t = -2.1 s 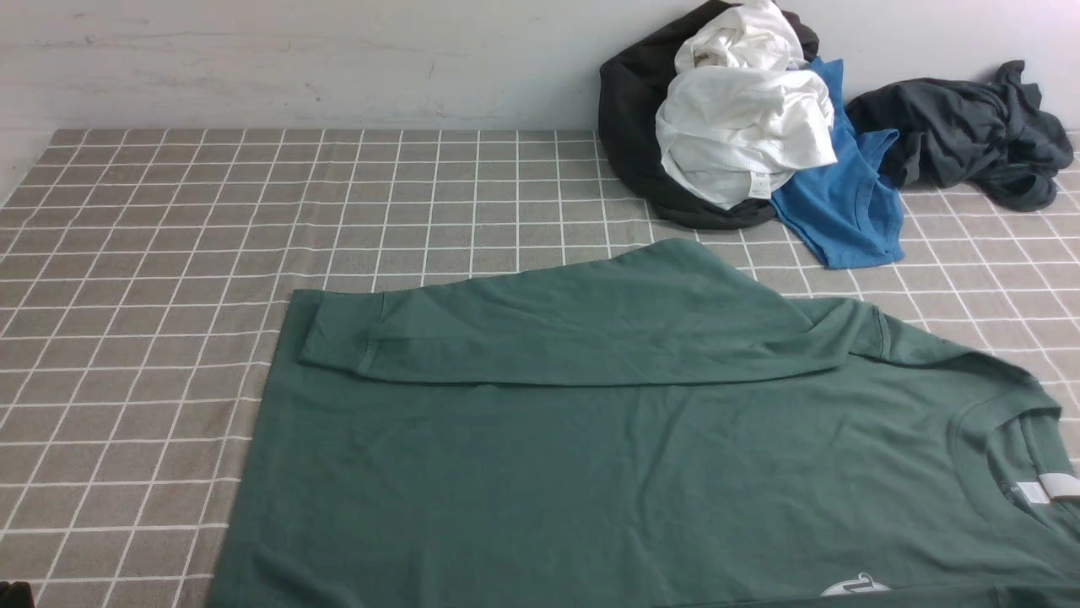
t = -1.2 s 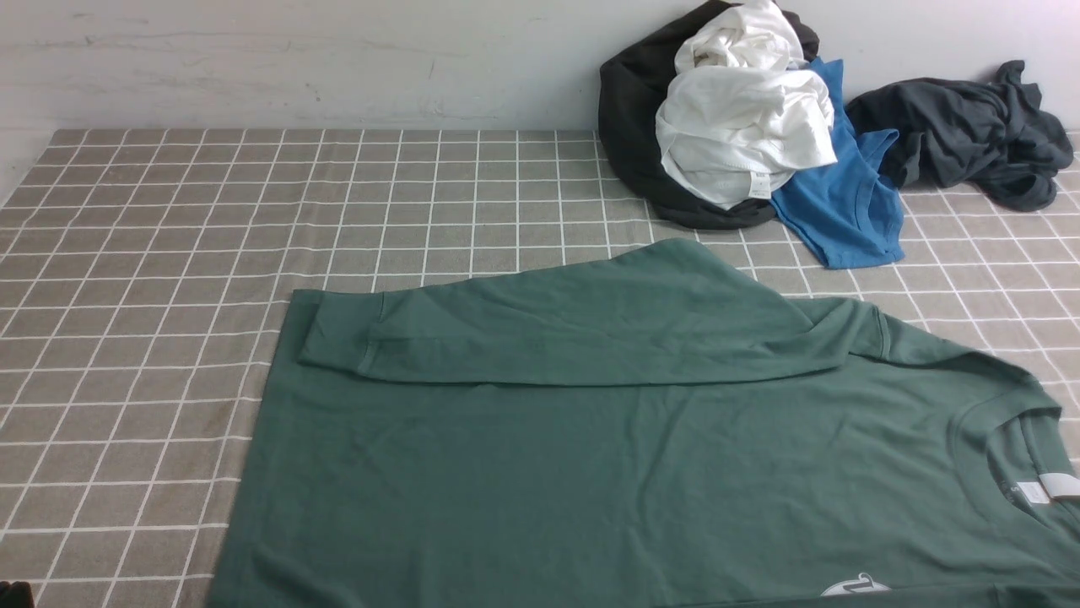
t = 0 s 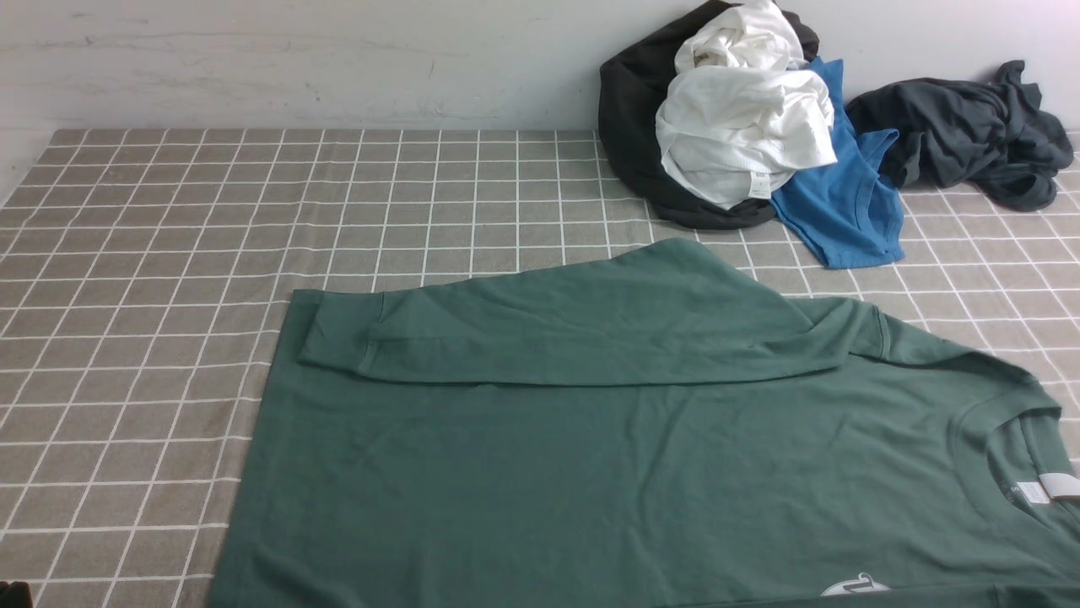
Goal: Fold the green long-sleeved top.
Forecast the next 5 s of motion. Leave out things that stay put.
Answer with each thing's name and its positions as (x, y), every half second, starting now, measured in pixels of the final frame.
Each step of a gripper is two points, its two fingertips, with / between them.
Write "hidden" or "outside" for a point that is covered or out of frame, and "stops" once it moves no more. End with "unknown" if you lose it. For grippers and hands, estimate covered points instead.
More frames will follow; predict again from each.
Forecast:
robot's left gripper: (13, 606)/(13, 606) (79, 575)/(79, 575) (98, 555)/(98, 555) outside outside outside outside (277, 409)/(282, 414) (236, 345)/(291, 363) (290, 336)/(340, 346) (321, 341)/(338, 344)
robot's right gripper: outside outside outside (1071, 426)/(1071, 426) (949, 585)/(949, 585) (942, 564)/(942, 564) (938, 553)/(938, 553) (938, 551)/(938, 551) (949, 534)/(949, 534) (926, 408)/(926, 408) (900, 423)/(900, 423)

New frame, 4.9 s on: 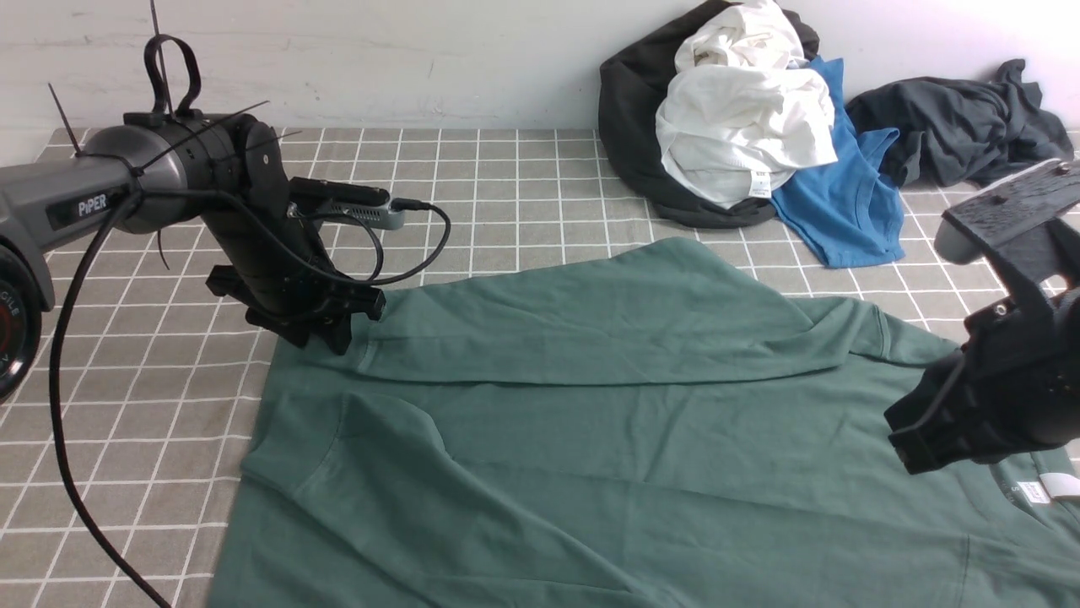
robot's left gripper: (313, 340)/(342, 345) (339, 297)/(342, 297) (263, 453)/(268, 453) (210, 567)/(263, 571) outside outside outside outside outside outside outside
robot's right gripper: (903, 424)/(903, 424) (897, 412)/(897, 412) (893, 407)/(893, 407) (935, 476)/(935, 476) (961, 542)/(961, 542) (968, 539)/(968, 539) (968, 539)/(968, 539) (967, 540)/(967, 540) (967, 540)/(967, 540) outside outside

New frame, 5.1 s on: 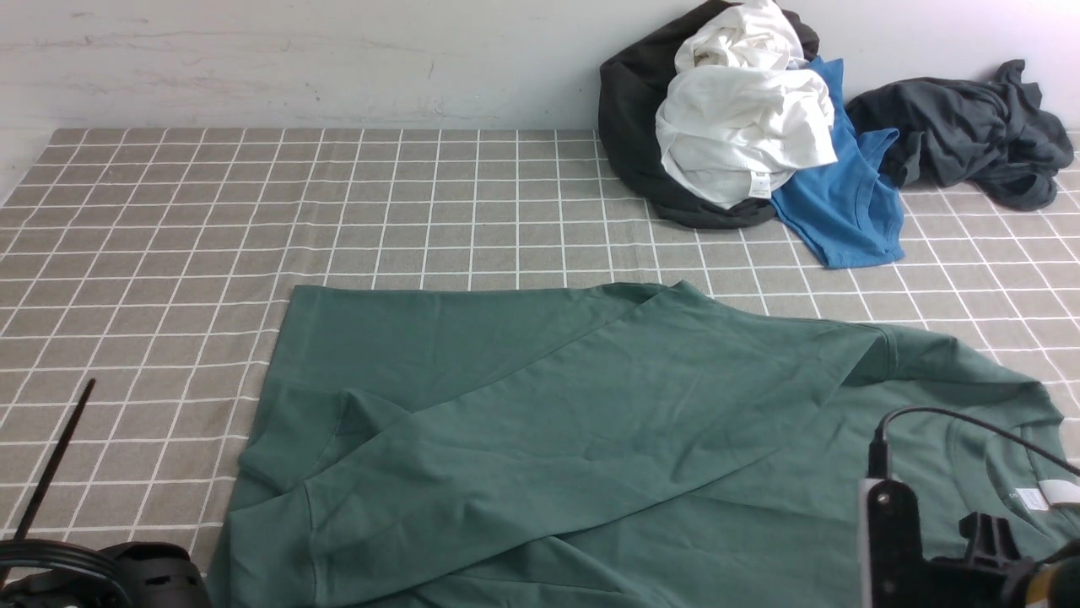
green long-sleeved top: (638, 463) (638, 463) (638, 463) (593, 436) (608, 403) (620, 390) (618, 390) (618, 388) stops
robot's left gripper: outside outside outside (217, 470)/(219, 473) (280, 296)/(282, 298) (309, 293)/(314, 298) (248, 259)/(295, 283) (300, 363)/(308, 367) (300, 367)/(300, 367) (251, 374)/(251, 374) (248, 428)/(248, 428)
robot's right gripper: outside outside outside (877, 412)/(877, 411) (844, 300)/(845, 299) (799, 294)/(800, 292) (786, 246)/(811, 224) (655, 355)/(669, 339) (731, 243)/(753, 239) (839, 196)/(863, 184) (886, 235)/(914, 226)

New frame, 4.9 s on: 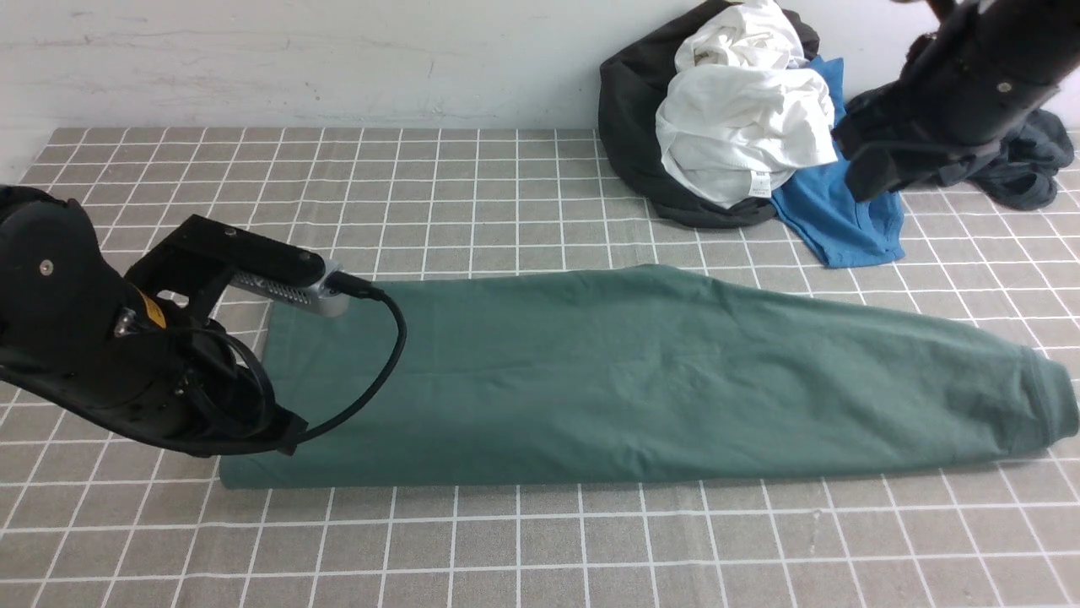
green long-sleeved top: (614, 382) (614, 382) (614, 382) (621, 379) (698, 376) (651, 391) (616, 399) stops
robot's left gripper: (246, 435)/(246, 435) (265, 425)/(265, 425) (268, 423)/(268, 423) (265, 433)/(265, 433) (225, 409)/(225, 409) (88, 396)/(88, 396) (60, 462)/(60, 462) (42, 458)/(42, 458) (21, 443)/(21, 443) outside outside
robot's right gripper: (854, 191)/(881, 183) (987, 391)/(1026, 384) (998, 412)/outside (1024, 411)/(1046, 412) outside (613, 162)/(616, 161) (427, 354)/(461, 332) (538, 294)/(597, 253) (500, 387)/(555, 349) (572, 227)/(647, 176) (822, 352)/(896, 285)

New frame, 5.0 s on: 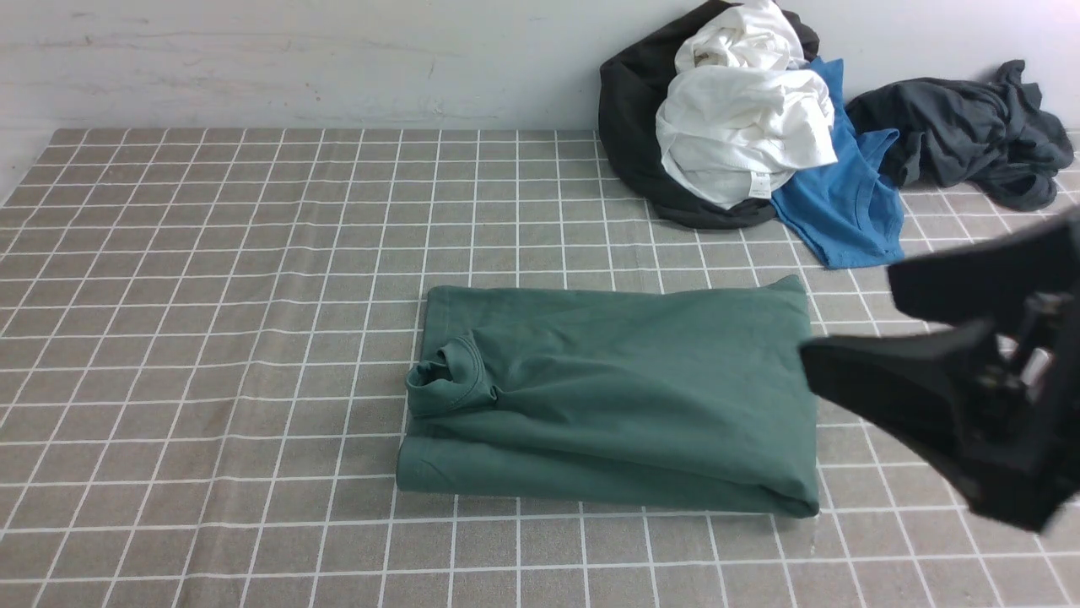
robot's right gripper: (822, 352)/(896, 285) (1078, 353)/outside outside outside outside outside stops

